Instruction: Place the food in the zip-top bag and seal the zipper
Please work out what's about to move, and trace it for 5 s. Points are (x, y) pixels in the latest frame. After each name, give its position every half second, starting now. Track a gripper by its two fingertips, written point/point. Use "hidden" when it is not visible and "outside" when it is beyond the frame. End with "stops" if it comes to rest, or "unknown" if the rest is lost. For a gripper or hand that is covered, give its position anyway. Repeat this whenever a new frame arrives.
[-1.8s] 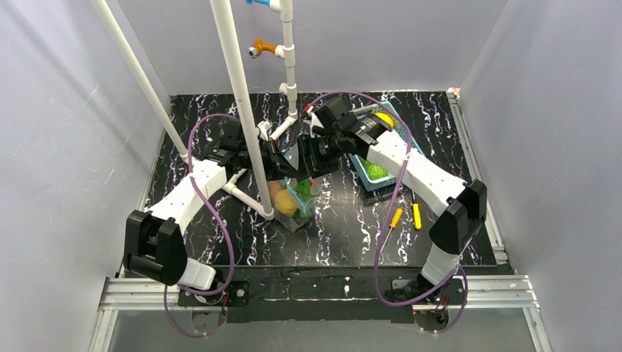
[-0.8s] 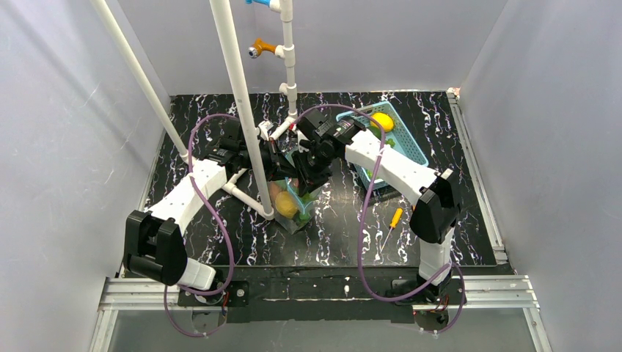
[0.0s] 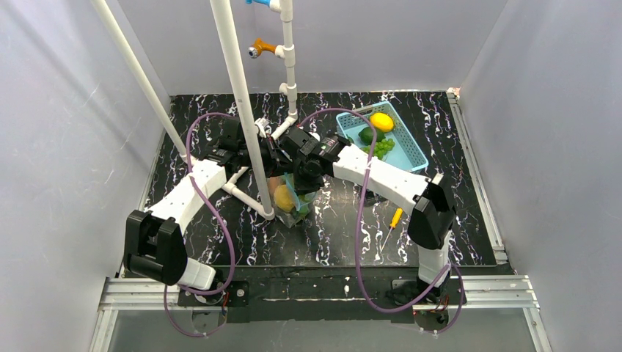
clear zip-top bag of vegetables: (293, 191) (294, 191) (295, 190) (296, 190) (298, 189) (302, 184) (307, 180) (291, 192) (292, 192) (299, 189) (307, 185)
white PVC pipe frame: (239, 119) (239, 119) (239, 119) (239, 119) (239, 119) (238, 119) (236, 120) (236, 120) (235, 120) (231, 121) (227, 123)
robot's left gripper: (298, 169)/(298, 169) (298, 170)/(298, 170) (301, 172)/(301, 172) (301, 172)/(301, 172) (301, 172)/(301, 172) (300, 166)/(300, 166) (298, 169)/(298, 169) (297, 172)/(297, 172) (297, 171)/(297, 171) (288, 172)/(294, 165) (257, 156)/(274, 157)
robot's right gripper: (298, 192)/(304, 192) (291, 190)/(302, 190) (309, 176)/(333, 171) (318, 190)/(330, 190) (313, 186)/(330, 186) (312, 170)/(312, 170) (298, 182)/(298, 182) (292, 193)/(309, 186) (286, 206)/(306, 193) (321, 178)/(321, 178) (326, 177)/(326, 177)

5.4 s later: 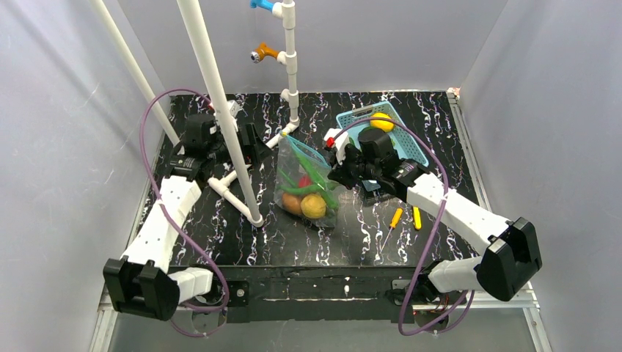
robot's left gripper: (252, 150)/(270, 151) (252, 131)/(260, 127) (268, 138)/(270, 140) (264, 140)/(267, 147) (272, 145)/(273, 148) (278, 151)/(278, 151) (279, 151)/(279, 151) (283, 156)/(283, 156) stops
robot's right gripper: (327, 177)/(327, 177) (322, 170)/(322, 170) (324, 168)/(324, 168) (326, 166)/(326, 166) (326, 166)/(326, 166) (326, 168)/(327, 165) (302, 170)/(312, 146) (272, 153)/(278, 137) (275, 149)/(277, 143) (279, 147)/(279, 147) (285, 147)/(285, 147)

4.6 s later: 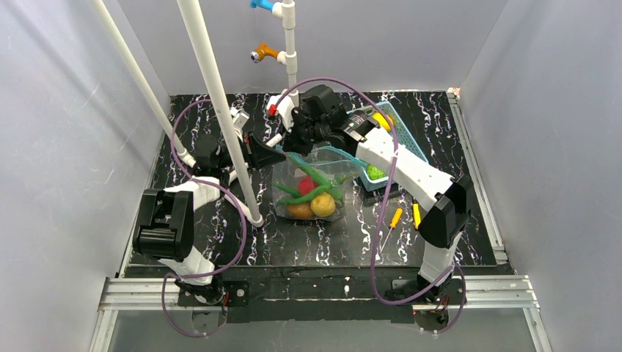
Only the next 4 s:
clear zip-top bag of vegetables: (314, 184) (312, 183) (307, 183) (303, 183) (303, 177) (302, 170) (309, 170) stops
robot's left gripper: (283, 157)/(283, 157) (282, 155)/(282, 155) (276, 153)/(276, 153) (267, 152)/(267, 152) (249, 143)/(259, 149) (203, 161)/(227, 153) (177, 167)/(203, 151) (134, 144)/(166, 127) (108, 138)/(149, 129)
robot's right gripper: (284, 147)/(284, 147) (298, 150)/(298, 150) (329, 162)/(329, 162) (347, 168)/(347, 168) (340, 158)/(340, 158) (335, 154)/(341, 150) (348, 153)/(368, 147) (396, 156)/(429, 145) (446, 150)/(482, 145)

